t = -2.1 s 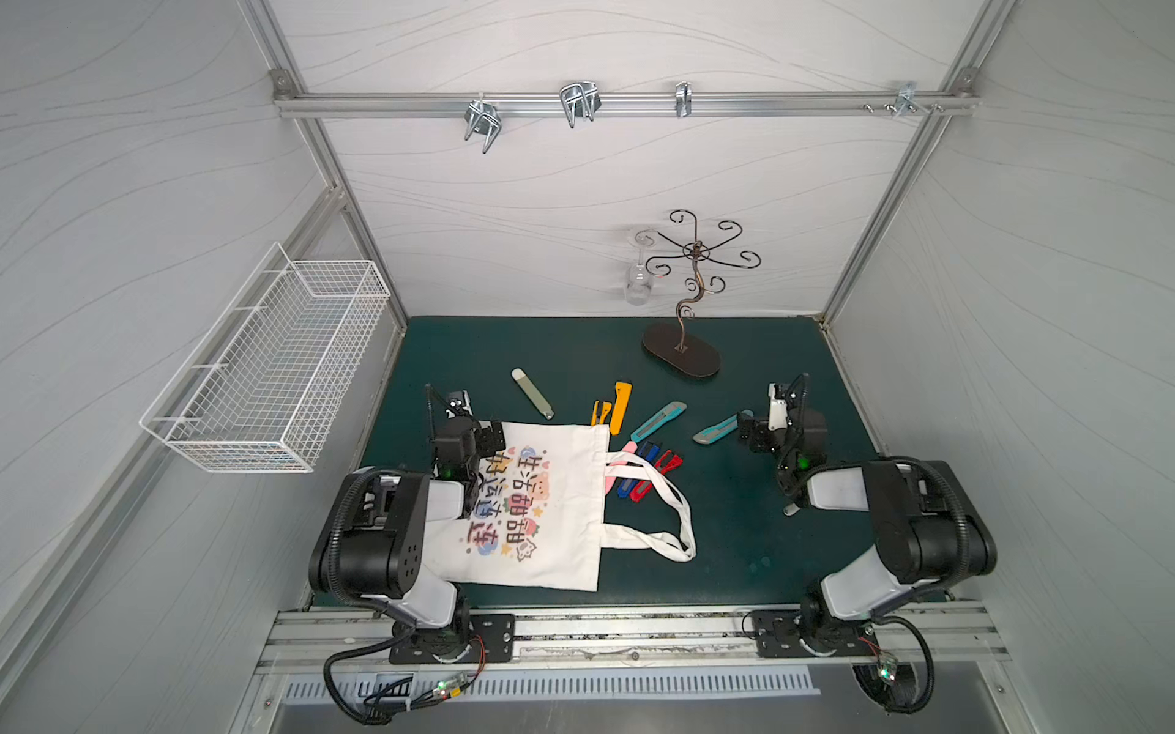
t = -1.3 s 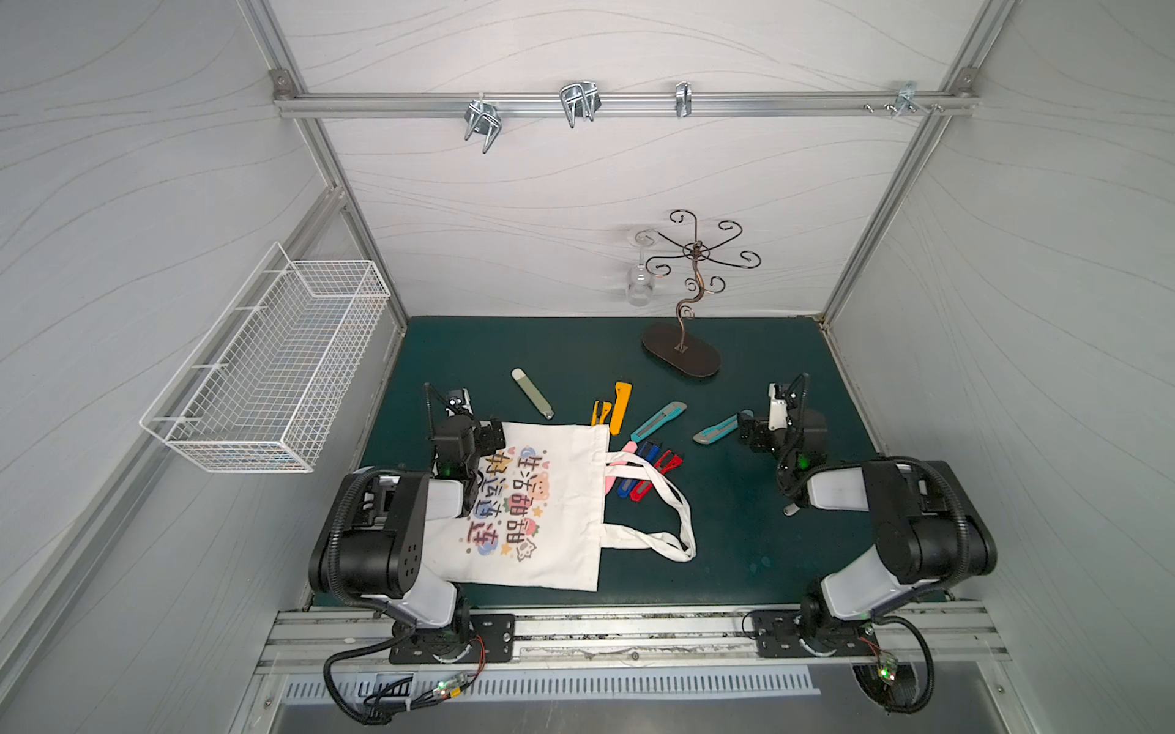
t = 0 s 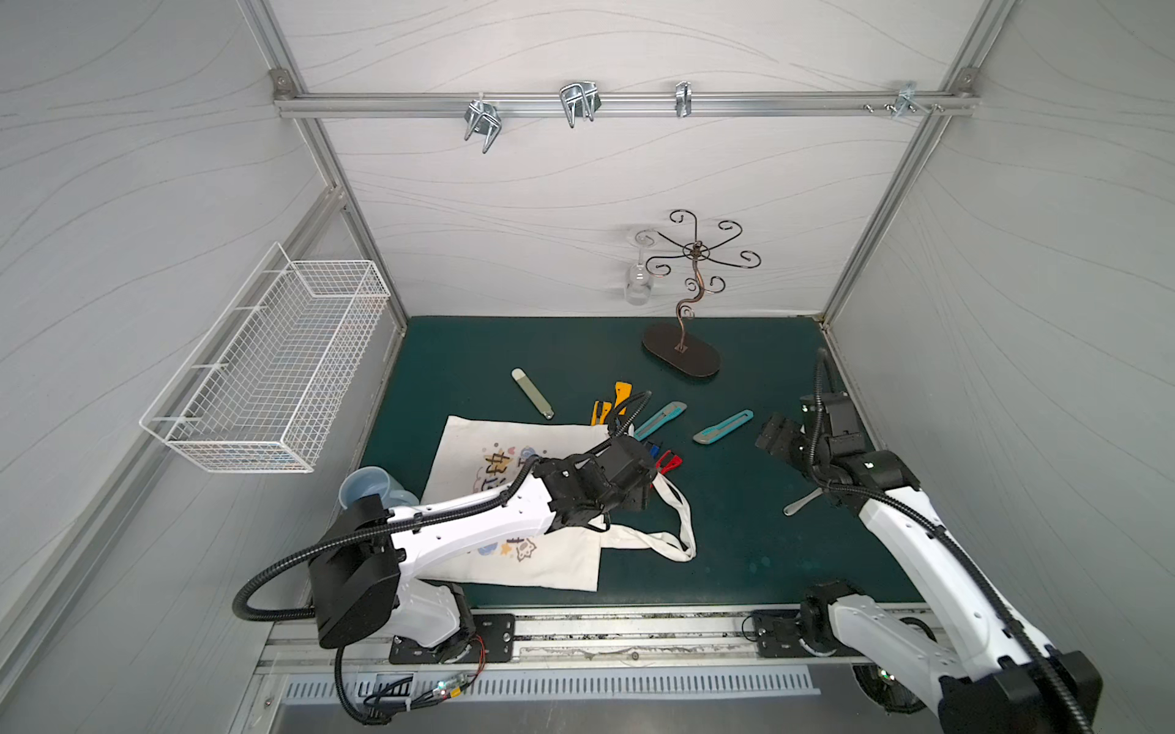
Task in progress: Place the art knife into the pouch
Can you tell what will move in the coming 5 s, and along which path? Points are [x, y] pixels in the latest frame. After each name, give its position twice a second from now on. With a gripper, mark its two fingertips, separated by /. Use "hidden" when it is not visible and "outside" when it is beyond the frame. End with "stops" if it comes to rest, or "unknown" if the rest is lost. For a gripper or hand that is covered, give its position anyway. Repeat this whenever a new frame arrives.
left gripper: [652, 484]/[643, 506] [685, 511]/[673, 532] [696, 522]/[682, 540] [698, 525]/[683, 543] [684, 522]/[670, 541] [614, 509]/[603, 529] [558, 497]/[549, 517] [563, 487]/[552, 505] [589, 480]/[578, 497] [617, 512]/[606, 528] [621, 522]/[610, 533]
right gripper: [756, 442]/[771, 455] [760, 452]/[774, 465] [764, 453]/[777, 468] [764, 453]/[777, 468] [762, 453]/[774, 468] [753, 453]/[762, 470] [743, 453]/[750, 471] [733, 452]/[740, 470] [725, 454]/[733, 472] [716, 456]/[725, 473] [710, 457]/[719, 474]

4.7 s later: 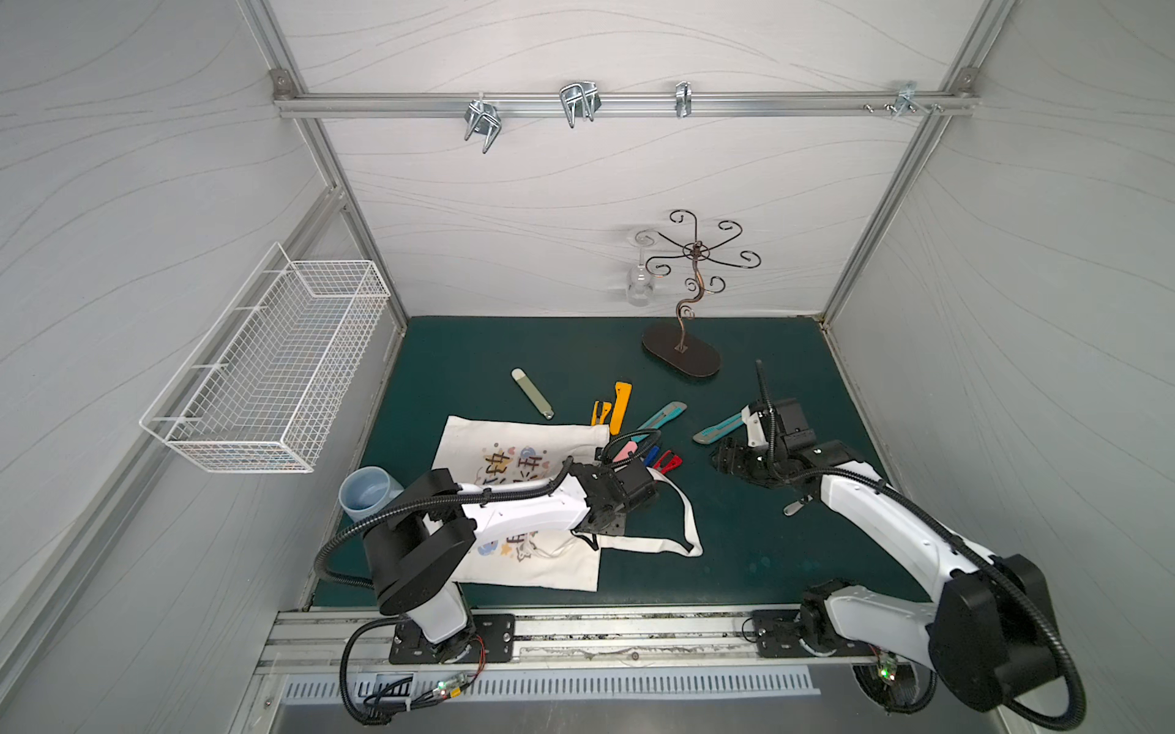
white printed tote bag: [518, 505] [518, 505] [518, 503] [521, 501] [528, 501] [528, 500] [527, 498] [525, 479] [566, 419] [579, 428] [594, 446]
left gripper: [622, 521]/[610, 534] [620, 523]/[610, 533] [617, 521]/[608, 528] [602, 499]/[593, 506] [590, 495]/[581, 502] [585, 489]/[576, 497] [582, 484]/[573, 491] [571, 466]/[562, 473] [516, 432]/[514, 443] [522, 443]/[519, 454] [538, 432]/[536, 449]
right gripper: [711, 457]/[720, 473] [709, 458]/[719, 474] [709, 459]/[718, 477] [676, 475]/[685, 495] [633, 483]/[640, 502] [616, 490]/[623, 506] [606, 497]/[612, 510] [595, 475]/[600, 484] [619, 396]/[624, 405] [631, 406]/[636, 415] [635, 414]/[641, 422]

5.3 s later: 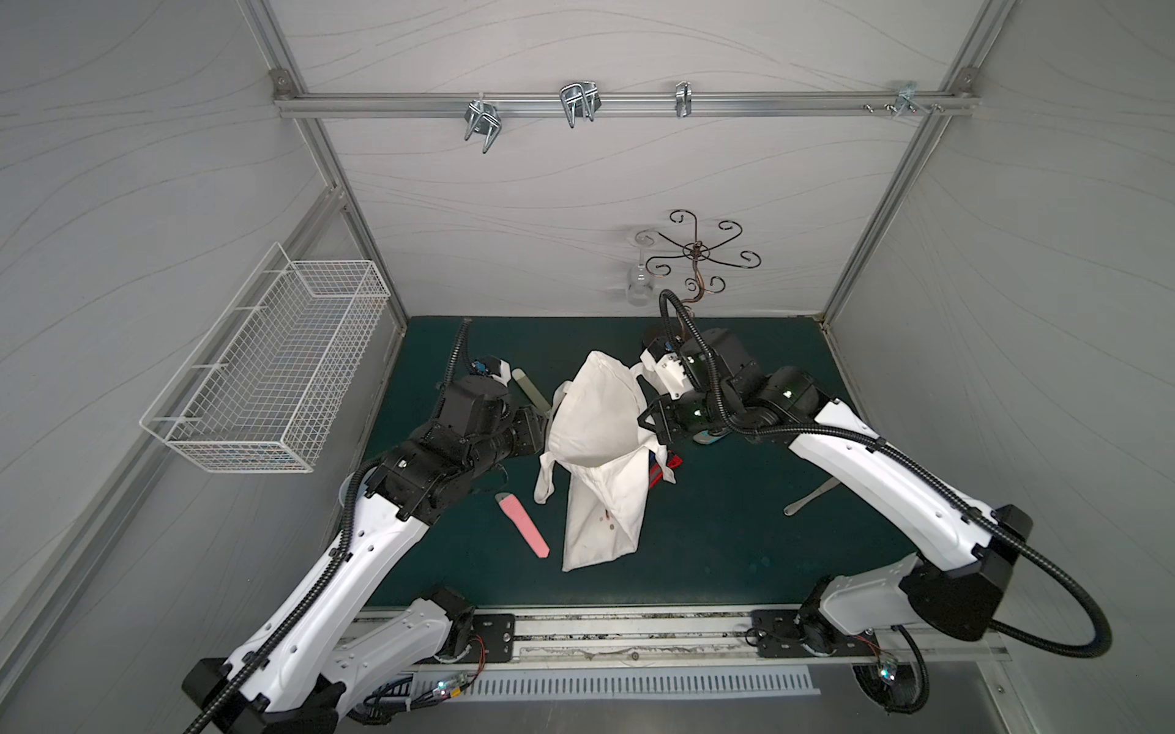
white printed tote bag: [602, 455] [604, 455] [606, 455] [583, 428] [559, 400] [551, 409] [546, 412] stops
left gripper: [547, 426]/[545, 446] [560, 425]/[555, 442] [573, 424]/[566, 439] [557, 385]/[552, 397] [542, 346]/[538, 356] stops
right gripper: [637, 418]/[643, 426] [640, 418]/[645, 427] [643, 418]/[648, 428] [640, 386]/[646, 399] [637, 353]/[645, 371] [614, 465]/[627, 484] [553, 530]/[568, 548] [514, 539]/[531, 560] [500, 541]/[517, 562] [497, 546]/[515, 566] [500, 552]/[518, 572]

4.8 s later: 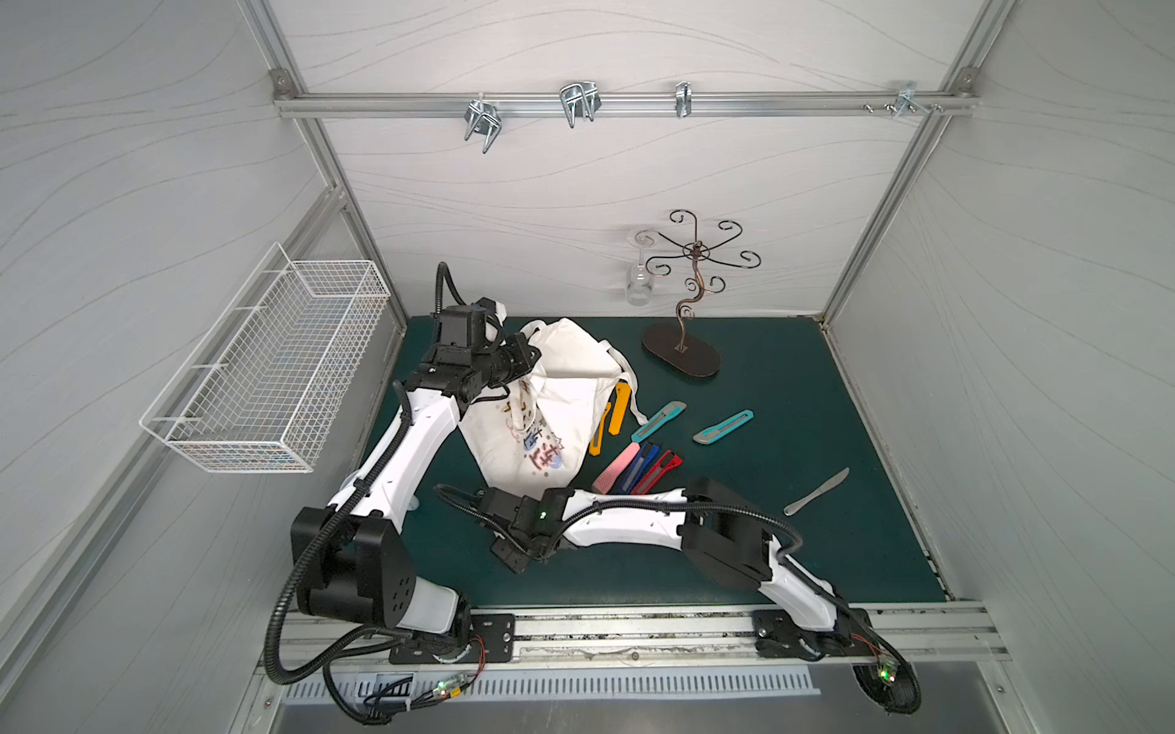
white printed tote bag: [542, 415] [539, 416] [536, 419] [534, 424] [535, 429] [539, 437] stops
pink art knife: hidden hidden hidden hidden [597, 431] [599, 411] [600, 391] hidden hidden hidden hidden
left gripper: [540, 352]/[536, 360] [539, 352]/[535, 361] [538, 354]/[534, 362] [538, 357]/[534, 364] [542, 361]/[539, 369] [553, 369]/[549, 377] [564, 376]/[560, 385] stops
right gripper: [496, 549]/[514, 569] [507, 558]/[524, 576] [533, 560]/[550, 578] [579, 516]/[595, 532] [606, 445]/[616, 458] [605, 421]/[615, 433] [604, 396]/[613, 407] [622, 391]/[632, 403] [641, 385]/[651, 399] [680, 390]/[697, 407] [723, 397]/[752, 421]

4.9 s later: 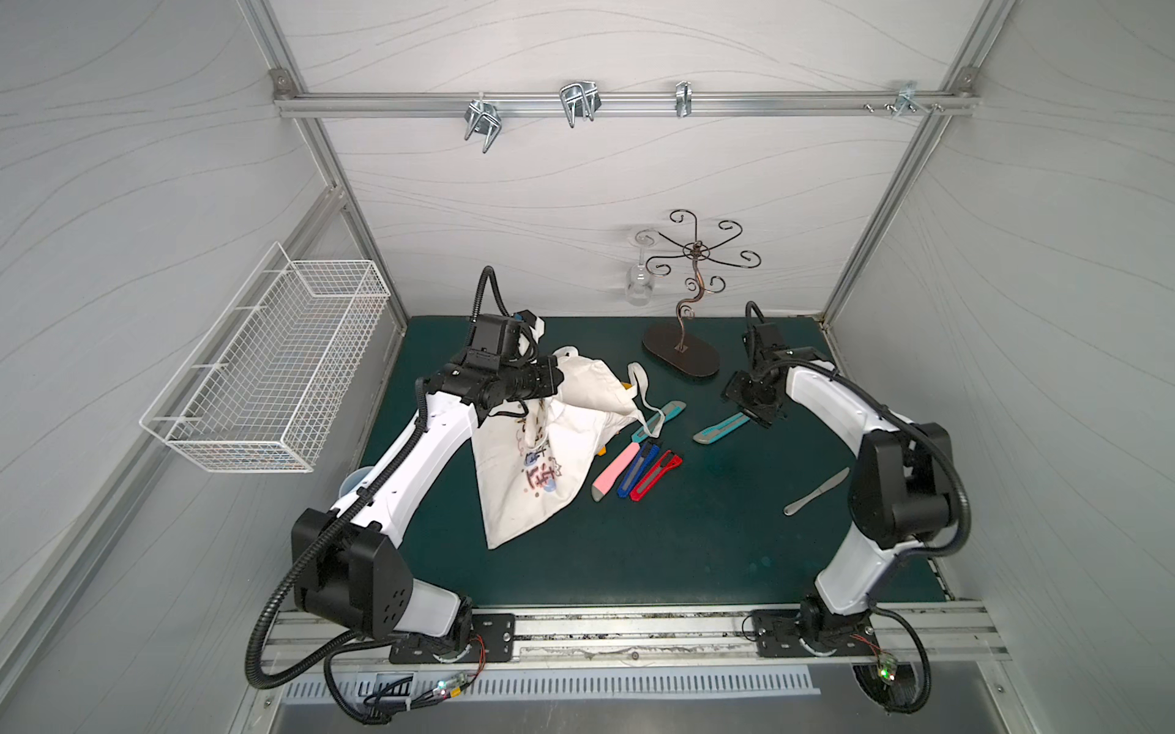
teal art knife: [723, 426] [723, 426] [723, 426] [728, 430] [721, 437] [674, 401] [628, 384] hidden hidden hidden hidden
right gripper: [723, 396]/[753, 420] [722, 402]/[750, 423] [723, 405]/[748, 424] [728, 410]/[747, 424] [718, 416]/[735, 424] [668, 381]/[683, 387] [620, 367]/[635, 372] [595, 389]/[607, 397] [647, 397]/[660, 411] [718, 407]/[736, 425] [715, 434]/[737, 451]

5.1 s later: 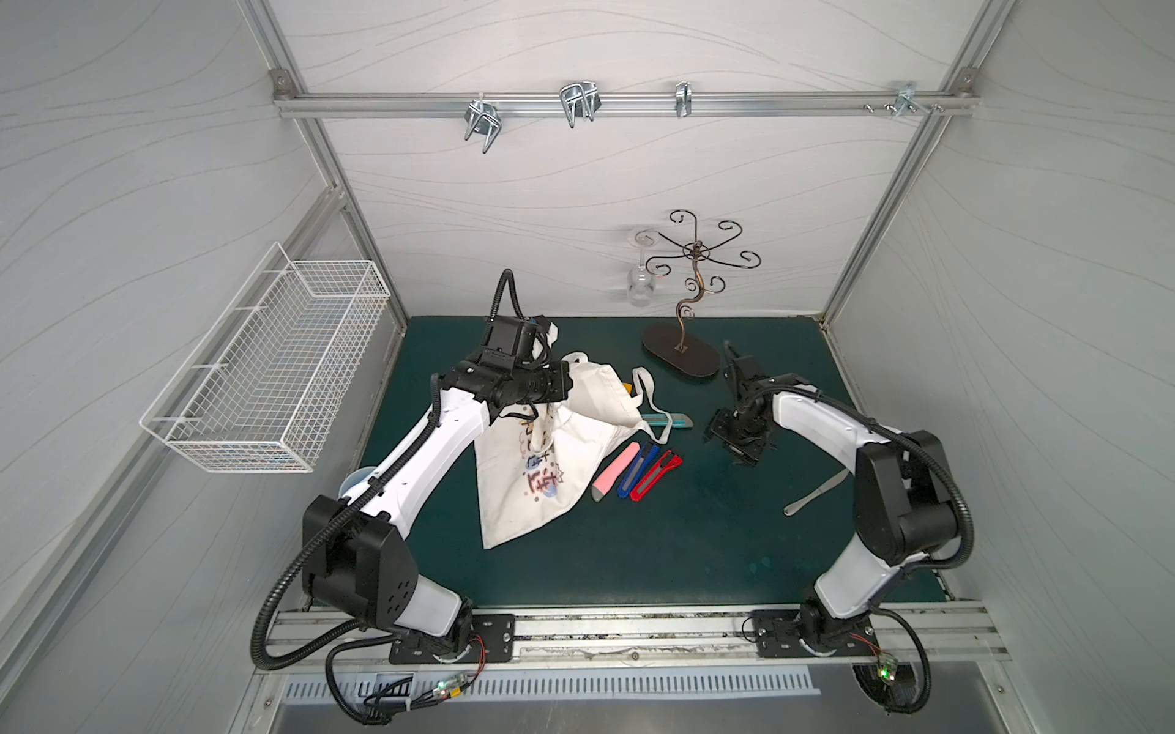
red art knife: [655, 477] [655, 477] [655, 477] [655, 477] [658, 480] [663, 481] [671, 477] [657, 438] [637, 424] [624, 413] [610, 402]
right gripper: [705, 437]/[727, 453] [654, 453]/[679, 468] [648, 459]/[670, 472] [648, 468]/[665, 479] [651, 474]/[668, 479] [654, 477]/[670, 479] [662, 474]/[679, 476] [649, 441]/[666, 441] [631, 428]/[646, 425] [618, 417]/[633, 413] [604, 406]/[619, 402]

